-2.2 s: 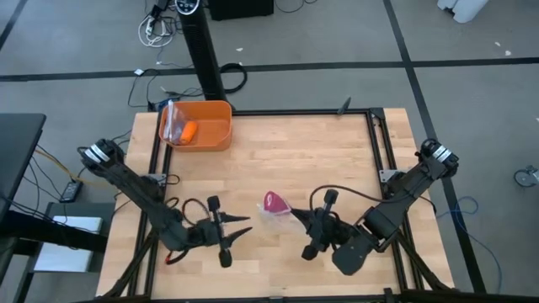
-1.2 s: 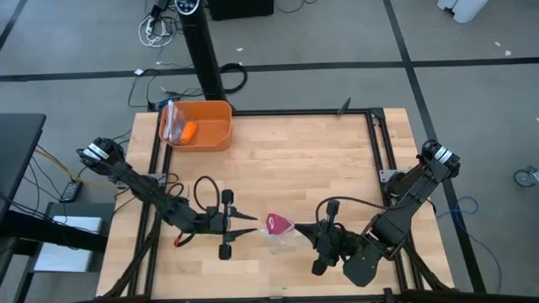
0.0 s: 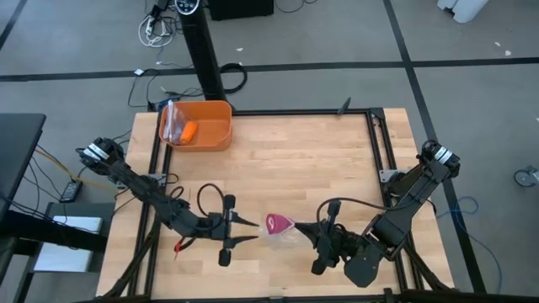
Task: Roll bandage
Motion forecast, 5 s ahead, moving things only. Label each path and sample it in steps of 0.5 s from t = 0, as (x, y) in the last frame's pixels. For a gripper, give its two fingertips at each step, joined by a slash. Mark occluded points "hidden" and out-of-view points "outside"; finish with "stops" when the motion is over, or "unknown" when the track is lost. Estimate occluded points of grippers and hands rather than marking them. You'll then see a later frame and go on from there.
clear zip bag: (281, 232) (280, 230) (280, 235) (275, 231) (274, 228) (274, 226) (273, 227) (272, 225) (274, 219) (276, 216) (276, 216)
robot's left gripper: (259, 226)/(258, 237) (260, 223)/(260, 231) (257, 225)/(257, 225) (261, 222)/(261, 223) (257, 221)/(257, 222) (257, 224)/(257, 224) (256, 223)/(256, 223) (262, 220)/(262, 220) (265, 214)/(265, 214) stops
robot's right gripper: (295, 224)/(295, 224) (293, 223)/(293, 223) (296, 229)/(296, 229) (286, 220)/(286, 220) (291, 226)/(291, 226) (289, 223)/(289, 223) (293, 223)/(293, 220) (272, 226)/(272, 216) (266, 221)/(266, 213) (266, 217)/(266, 211) (267, 212)/(267, 211)

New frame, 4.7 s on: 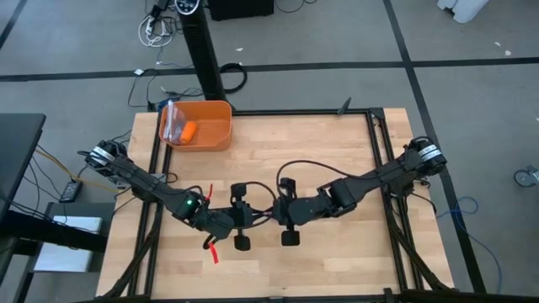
robot's right gripper: (266, 215)/(266, 212) (269, 213)/(269, 212) (275, 212)/(275, 211) (294, 210)/(294, 210) (284, 219)/(284, 210) (277, 220)/(277, 210) (278, 213)/(278, 212) (285, 213)/(285, 212) (294, 217)/(294, 215) (303, 220)/(303, 219) (310, 222)/(310, 219)

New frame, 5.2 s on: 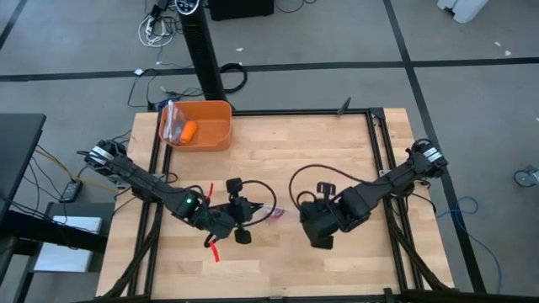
pink bandage roll: (276, 214) (266, 211) (244, 233) (232, 246) (234, 239) (233, 243) (233, 242) (233, 242) (233, 243) (235, 238) (245, 210)
clear zip bag: (280, 212) (272, 210) (251, 235) (237, 246) (237, 241) (237, 244) (237, 243) (237, 243) (237, 244) (239, 239) (249, 210)
orange plastic bin: (196, 125) (196, 125) (196, 125) (196, 125) (196, 125) (204, 120) (234, 114) (247, 137) (252, 149) (254, 156) (254, 156)
bagged orange bandage roll: (180, 125) (180, 125) (180, 125) (180, 125) (180, 125) (190, 118) (233, 110) (239, 132) (241, 145) (241, 151) (241, 151)
robot's left gripper: (263, 204)/(263, 204) (252, 210)/(252, 211) (228, 228)/(228, 228) (217, 236)/(217, 236) (215, 237)/(215, 237) (215, 237)/(215, 237) (215, 238)/(215, 238) (215, 238)/(215, 238) (215, 238)/(215, 238) (217, 239)/(217, 239) (226, 212)/(226, 212)
robot's right gripper: (312, 220)/(313, 213) (303, 203)/(305, 192) (257, 141)/(263, 133) (229, 147)/(230, 137) (229, 139)/(229, 130) (232, 139)/(231, 137) (247, 147)/(247, 147) (272, 172)/(272, 172) (277, 185)/(277, 184) (278, 187)/(274, 180) (278, 171)/(276, 160)

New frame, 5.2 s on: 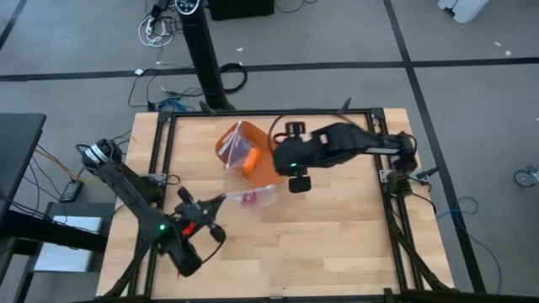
pink bandage roll: (249, 199) (245, 157) (274, 152) (259, 152) (257, 152) (259, 155) (256, 156) (252, 161) (253, 164) (255, 167) (257, 170)
clear zip bag: (253, 198) (249, 153) (268, 152) (263, 149) (263, 148) (263, 149) (259, 152) (250, 150) (253, 154) (259, 159) (264, 164)
robot's left gripper: (226, 196)/(226, 196) (227, 151)/(227, 151) (255, 148)/(255, 148) (244, 146)/(244, 146) (244, 152)/(244, 152) (246, 151)/(246, 151) (246, 156)/(246, 156) (248, 158)/(248, 158) (267, 170)/(267, 170) (262, 171)/(262, 171) (255, 171)/(255, 172)

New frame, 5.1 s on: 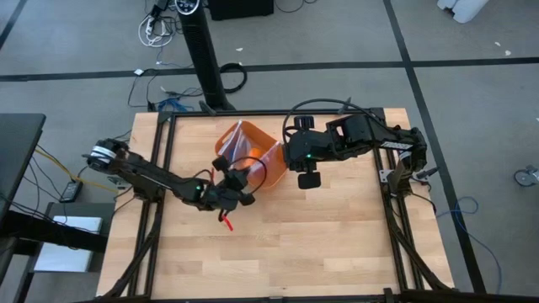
pink bandage roll: (258, 171) (261, 175) (258, 175) (261, 174) (262, 173) (261, 170) (260, 168) (260, 166) (262, 165) (259, 145) (265, 135)
clear zip bag: (265, 165) (262, 173) (257, 174) (257, 173) (256, 171) (255, 166) (253, 161) (253, 159) (253, 158) (250, 139) (258, 130)
orange plastic bin: (253, 155) (253, 155) (253, 155) (253, 155) (254, 155) (254, 155) (254, 156) (254, 155) (254, 155) (251, 136) (255, 127)
bagged orange bandage roll: (242, 149) (241, 150) (241, 150) (242, 149) (242, 149) (241, 149) (240, 150) (240, 149) (240, 149) (235, 135) (238, 131)
robot's left gripper: (251, 167)/(252, 168) (238, 161)/(241, 166) (231, 158)/(235, 164) (229, 166)/(232, 173) (228, 165)/(232, 172) (228, 165)/(232, 172) (228, 167)/(231, 174) (227, 167)/(230, 174) (229, 175)/(230, 177) (225, 176)/(225, 176) (229, 179)/(229, 179)
robot's right gripper: (289, 159)/(288, 148) (286, 159)/(285, 148) (275, 177)/(273, 167) (272, 172)/(272, 164) (268, 159)/(268, 158) (259, 146)/(259, 146) (260, 151)/(259, 146) (260, 165)/(259, 161) (254, 196)/(254, 196) (268, 168)/(268, 168) (283, 165)/(283, 165)

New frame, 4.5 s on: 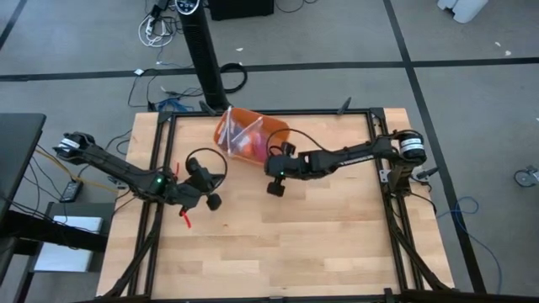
pink bandage roll: (259, 145) (265, 135) stops
clear zip bag: (250, 139) (258, 130) stops
robot's left gripper: (225, 176)/(225, 176) (229, 179)/(229, 179) (227, 186)/(227, 187) (217, 179)/(217, 179) (210, 181)/(210, 181) (212, 176)/(212, 176) (211, 167)/(211, 167) (210, 164)/(210, 164) stops
robot's right gripper: (268, 168)/(268, 168) (283, 165)/(283, 165) (314, 182)/(314, 182) (328, 184)/(328, 184) (338, 190)/(338, 190) (335, 175)/(335, 175) (334, 169)/(334, 169) (335, 168)/(335, 168) (336, 160)/(336, 160) stops

